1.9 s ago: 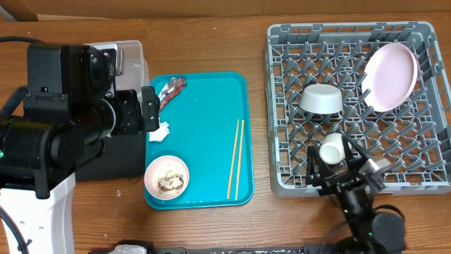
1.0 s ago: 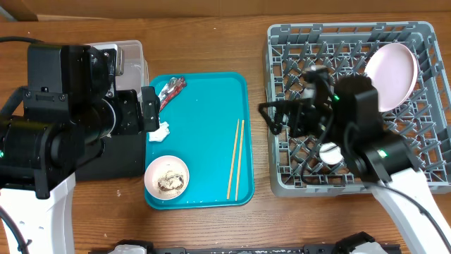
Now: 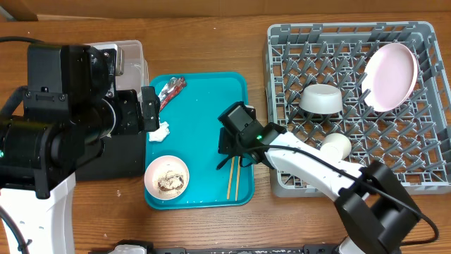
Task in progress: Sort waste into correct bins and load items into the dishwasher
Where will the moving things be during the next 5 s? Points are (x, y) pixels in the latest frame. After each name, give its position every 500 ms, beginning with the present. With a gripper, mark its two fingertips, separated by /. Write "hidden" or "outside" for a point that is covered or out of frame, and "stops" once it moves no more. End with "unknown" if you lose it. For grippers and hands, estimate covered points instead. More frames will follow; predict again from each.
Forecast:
wooden chopstick: (233, 159) (230, 159) (228, 159) (228, 159) (228, 159) (228, 160) (232, 162) hidden hidden (278, 122) (278, 122)
robot's right gripper: (225, 142)/(241, 143) (227, 149)/(238, 151) (233, 151)/(233, 151) (241, 105)/(241, 105) (229, 129)/(242, 128) (231, 148)/(238, 148) (238, 144)/(239, 144) (282, 68)/(282, 68) (270, 91)/(288, 87) (240, 122)/(256, 120) (245, 139)/(254, 139)

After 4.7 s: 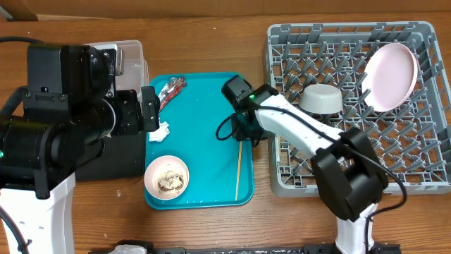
robot's right gripper: (247, 135)/(258, 134) (247, 139)/(256, 139) (240, 135)/(250, 134) (243, 144)/(244, 144) (245, 128)/(245, 128) (286, 92)/(287, 92) (234, 123)/(253, 120) (246, 144)/(255, 144) (238, 140)/(247, 139) (236, 145)/(247, 144) (236, 140)/(250, 138)

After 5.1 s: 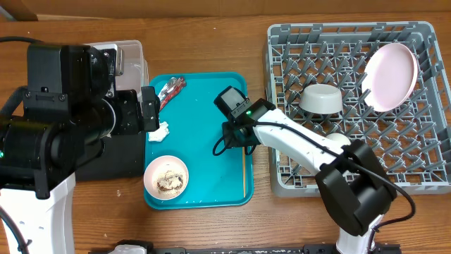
wooden chopstick: (244, 157) (242, 159) (240, 160) (255, 131) (293, 105) (291, 111) (288, 117) stops
robot's right gripper: (234, 139)/(249, 137) (238, 141)/(249, 140) (243, 143)/(243, 143) (275, 88)/(275, 88) (297, 90)/(299, 90) (269, 85)/(305, 81) (283, 123)/(325, 112) (323, 105)/(374, 95) (329, 127)/(373, 125) (319, 148)/(358, 146) (319, 147)/(357, 145)

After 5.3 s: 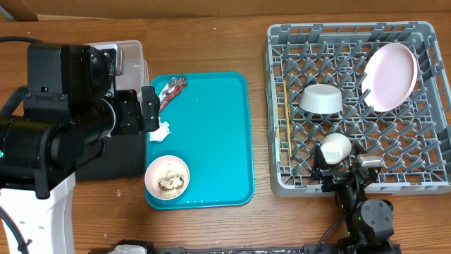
red and silver wrapper: (169, 94) (169, 94) hidden hidden hidden hidden (164, 108) (164, 108) (164, 108) (164, 108) hidden
robot's left gripper: (110, 106)/(159, 103) (114, 102)/(161, 96) (170, 101)/(205, 97) (162, 85)/(195, 82) (167, 74)/(195, 76) (178, 80)/(180, 80) (173, 87)/(173, 87) (131, 25)/(131, 25) (103, 59)/(128, 52) (157, 78)/(179, 76) (162, 98)/(177, 100)

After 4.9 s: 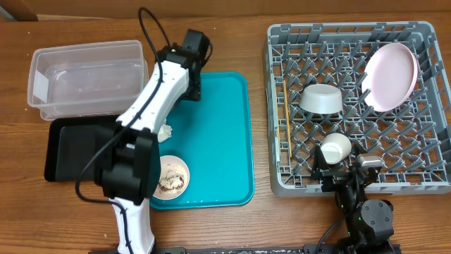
red and silver wrapper: hidden (171, 121) (132, 83) (112, 84) (98, 82) (93, 80) (93, 80) (93, 80) (93, 80) hidden hidden
crumpled white tissue: (161, 131) (181, 149) (181, 149) (181, 149) (181, 149) (181, 149) (167, 134) (143, 110) (119, 85) hidden hidden
robot's left gripper: (158, 91)/(185, 93) (177, 109)/(177, 109) (135, 57)/(135, 57) (92, 67)/(116, 59) (155, 88)/(172, 86) (183, 133)/(203, 136) (180, 141)/(197, 142) (175, 102)/(175, 102) (125, 71)/(125, 71) (106, 53)/(112, 50) (105, 89)/(135, 75)

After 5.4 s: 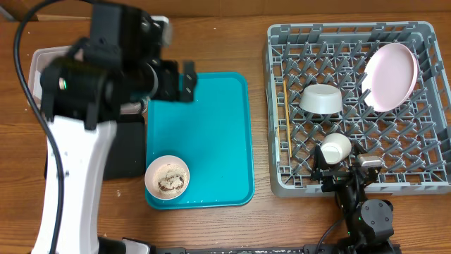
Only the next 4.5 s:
pink bowl with food scraps: (167, 177) (167, 177) (167, 177) (167, 177) (167, 177) (167, 177) (165, 175) (157, 170) (136, 152) (127, 141)
robot's left gripper: (154, 78)/(198, 82) (201, 92)/(243, 107) (189, 106)/(225, 113) (150, 144)/(184, 143) (164, 170)/(198, 168) (180, 171)/(194, 170) (185, 173)/(190, 173) (180, 170)/(180, 170) (151, 144)/(151, 144) (137, 132)/(137, 132)

